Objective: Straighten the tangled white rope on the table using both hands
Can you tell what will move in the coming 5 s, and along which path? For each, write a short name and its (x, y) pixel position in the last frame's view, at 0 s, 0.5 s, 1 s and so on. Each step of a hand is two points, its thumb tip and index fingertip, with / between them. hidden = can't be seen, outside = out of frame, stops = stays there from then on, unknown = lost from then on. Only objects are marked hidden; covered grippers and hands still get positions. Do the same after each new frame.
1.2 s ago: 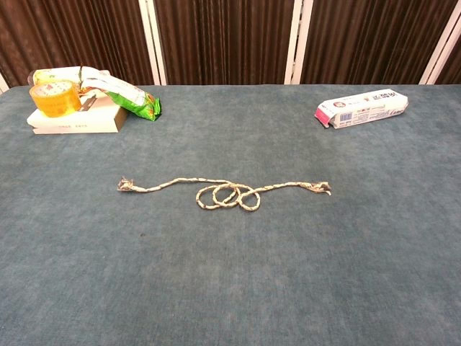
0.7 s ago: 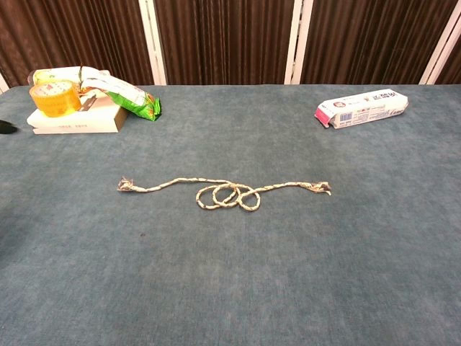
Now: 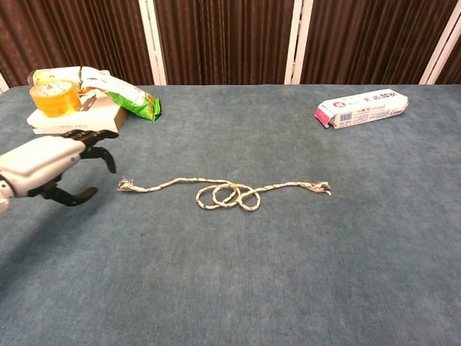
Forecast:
white rope: (225, 192) (225, 192) (225, 192) (224, 192) (222, 192) (215, 192) (212, 191) (211, 191) (210, 191) (211, 190) (222, 187)
left robot hand: (97, 189)/(114, 172) (123, 187)/(134, 178) (126, 189)/(132, 184) (123, 188)/(125, 184) (112, 182)/(114, 179) (92, 175)/(94, 173) (83, 172)/(86, 171) (82, 171)/(85, 169) (81, 170)/(84, 168) (77, 168)/(80, 166) (55, 165)/(58, 163)
right robot hand: outside outside outside outside outside (369, 186)/(356, 162) (328, 191)/(324, 179) (320, 189)/(317, 181) (317, 189)/(314, 184) (324, 182)/(322, 178) (373, 164)/(370, 160)

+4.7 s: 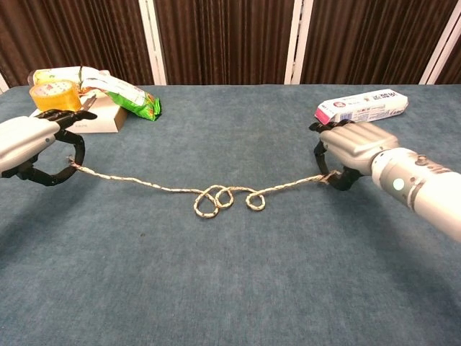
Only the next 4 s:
white rope: (212, 190) (229, 185) (249, 182) (261, 176) (263, 181) (266, 188) (267, 193) stops
left robot hand: (75, 167)/(78, 165) (43, 164)/(45, 161) (37, 171)/(40, 169) (33, 172)/(35, 170) (33, 177)/(36, 175) (35, 183)/(40, 178) (34, 184)/(41, 157) (13, 170)/(18, 126) outside
right robot hand: (328, 179)/(326, 175) (403, 154)/(399, 151) (460, 161)/(460, 157) outside outside outside outside outside outside

